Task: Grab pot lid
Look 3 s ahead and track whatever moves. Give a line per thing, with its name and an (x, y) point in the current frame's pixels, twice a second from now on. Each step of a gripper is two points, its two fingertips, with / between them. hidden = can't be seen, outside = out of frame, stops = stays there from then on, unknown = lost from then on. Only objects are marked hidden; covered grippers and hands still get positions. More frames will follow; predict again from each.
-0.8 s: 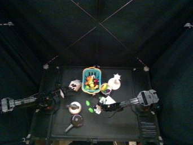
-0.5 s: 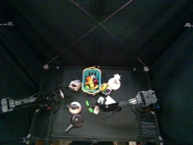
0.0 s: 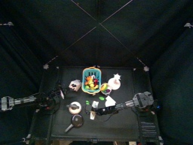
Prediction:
robot's left gripper: (72, 88)/(73, 91) (73, 91)/(74, 95) stops
robot's right gripper: (85, 113)/(87, 107) (80, 123)/(80, 117) (76, 124)/(76, 118) (76, 122)/(76, 116) stops

